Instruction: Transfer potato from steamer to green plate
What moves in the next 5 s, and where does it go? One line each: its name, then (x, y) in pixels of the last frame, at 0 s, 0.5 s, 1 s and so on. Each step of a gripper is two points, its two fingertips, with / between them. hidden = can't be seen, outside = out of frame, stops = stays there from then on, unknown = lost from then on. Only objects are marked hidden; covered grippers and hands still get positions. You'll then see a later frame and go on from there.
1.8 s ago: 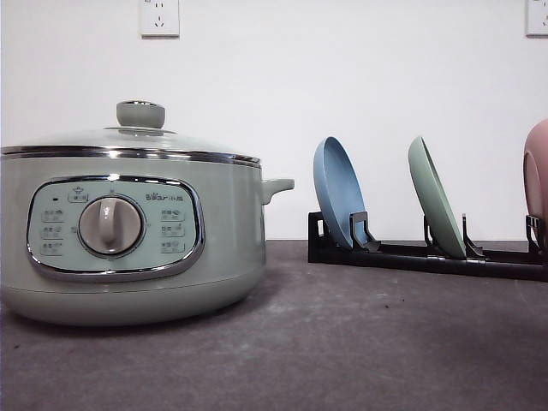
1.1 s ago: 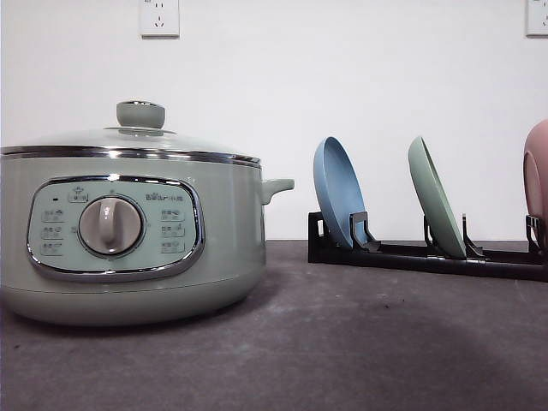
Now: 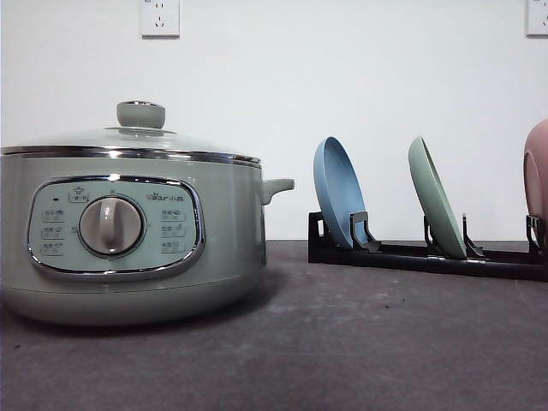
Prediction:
green plate: (438, 198) (438, 198) (438, 198) (438, 198) (438, 198) (438, 198) (438, 198) (437, 197) (433, 160) (433, 96) (454, 72)
robot's right gripper: outside outside outside outside (417, 40)/(449, 59) (401, 115)/(430, 129) (401, 155)/(416, 162) (405, 159)/(406, 159) (401, 137)/(401, 138) (394, 40)/(395, 40) (403, 3)/(403, 3)

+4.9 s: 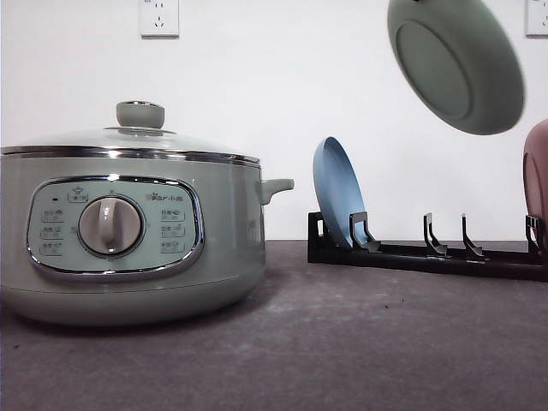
green plate: (456, 60) (446, 145) (435, 235) (431, 308) (430, 330) stops
robot's left gripper: outside outside outside outside outside outside outside outside outside (80, 2)/outside (143, 94)/(187, 77)
robot's right gripper: (403, 0)/(403, 0) (394, 72)/(395, 72) (393, 224)/(393, 224) (386, 340)/(386, 340) (371, 402)/(387, 364) (323, 247)/(347, 232) outside outside outside stops

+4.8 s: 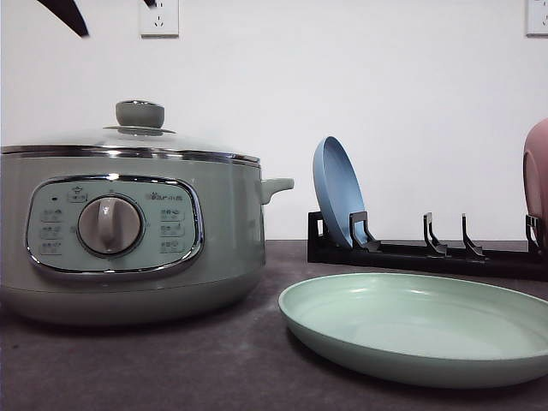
glass steamer lid: (131, 139) (131, 139) (131, 139) (131, 139) (120, 121) (92, 77) (31, 35) (0, 16) stops
robot's left gripper: (126, 59)/(171, 36) (156, 134)/(198, 122) (159, 154)/(198, 145) (163, 154)/(187, 149) (173, 151)/(173, 151) (156, 117)/(157, 116) (48, 29)/(48, 29) outside stops
robot's right gripper: outside outside outside outside outside outside outside outside outside (147, 37)/(184, 68) (104, 148)/(145, 161)

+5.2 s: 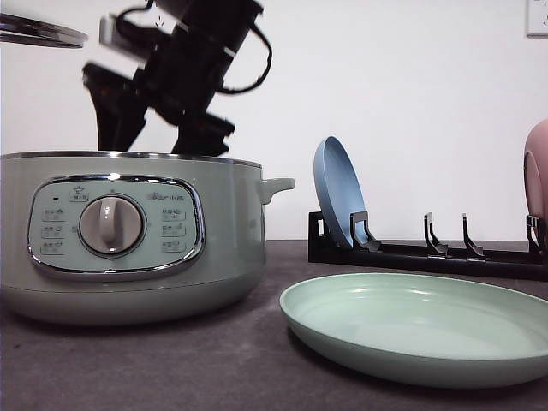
glass steamer lid: (0, 17) (0, 17) (0, 17) (0, 17) (0, 15) (5, 13) (31, 8) (48, 3) (60, 1) (94, 15) (121, 82)
orange-brown potato: hidden hidden hidden (168, 82) (268, 53) (378, 51) (417, 184) (426, 279) (423, 301) stops
robot's left gripper: outside outside outside outside outside (23, 8)/(23, 8) (56, 3)/(56, 3) outside outside outside (161, 83)/(161, 83)
robot's right gripper: (98, 176)/(140, 186) (99, 219)/(141, 225) (109, 230)/(131, 232) (126, 134)/(142, 140) (236, 4)/(251, 14) (355, 32)/(369, 41) (381, 178)/(398, 184) (392, 275)/(417, 282) (377, 279)/(434, 294) (353, 107)/(401, 130) outside/(439, 24)

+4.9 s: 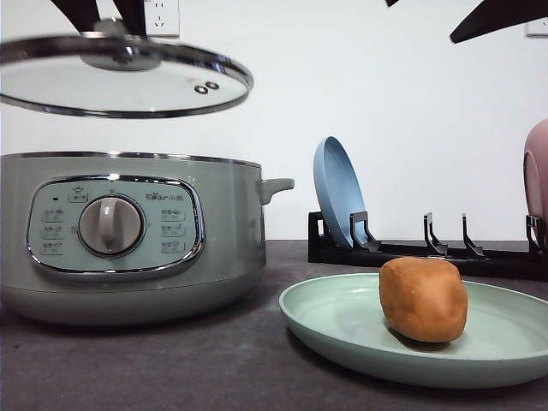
glass steamer lid: (118, 73) (130, 117) (131, 131) (130, 133) (131, 133) (131, 136) stops
robot's left gripper: (154, 72)/(154, 72) (174, 124)/(175, 124) (176, 139)/(176, 139) (174, 141)/(174, 141) (175, 142)/(175, 142) (176, 147)/(176, 147) (165, 155)/(187, 150) (173, 121)/(209, 109) (185, 20)/outside outside outside
robot's right gripper: outside/(433, 29) outside/(444, 21) outside/(446, 24) outside/(449, 25) outside/(449, 25) outside/(449, 25) outside/(449, 25) (404, 3)/(452, 31) (405, 15)/(451, 49) (411, 17)/(455, 68) (435, 44)/(435, 44)

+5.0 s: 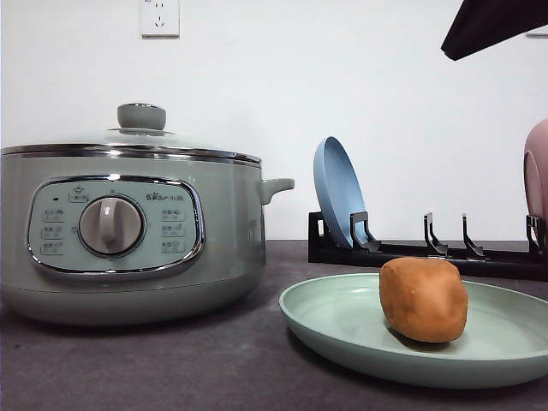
robot's right gripper: (435, 44)/(435, 44) (435, 44)/(435, 44) (435, 44)/(435, 44) (435, 44)/(435, 44) (435, 44)/(435, 44) (435, 44)/(435, 44) (435, 44)/(435, 44) (435, 44)/(435, 44) (435, 44)/(435, 44) outside outside

